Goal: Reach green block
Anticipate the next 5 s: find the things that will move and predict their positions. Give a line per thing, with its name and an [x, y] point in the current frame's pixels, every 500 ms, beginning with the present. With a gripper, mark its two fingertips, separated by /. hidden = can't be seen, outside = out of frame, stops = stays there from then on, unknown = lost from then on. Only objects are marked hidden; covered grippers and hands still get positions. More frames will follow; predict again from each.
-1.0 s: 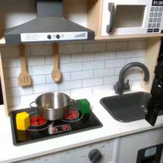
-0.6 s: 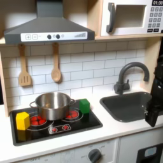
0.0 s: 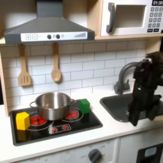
gripper: [134, 123]/[148, 117] [115, 117]/[129, 112] [102, 111]/[115, 107] [92, 104]/[104, 100] [86, 99]/[98, 95] [83, 96]/[94, 93] [80, 97]/[91, 94] [79, 101]/[89, 98] [78, 105]/[89, 102] [77, 108]/[87, 105] [77, 109]/[88, 106]

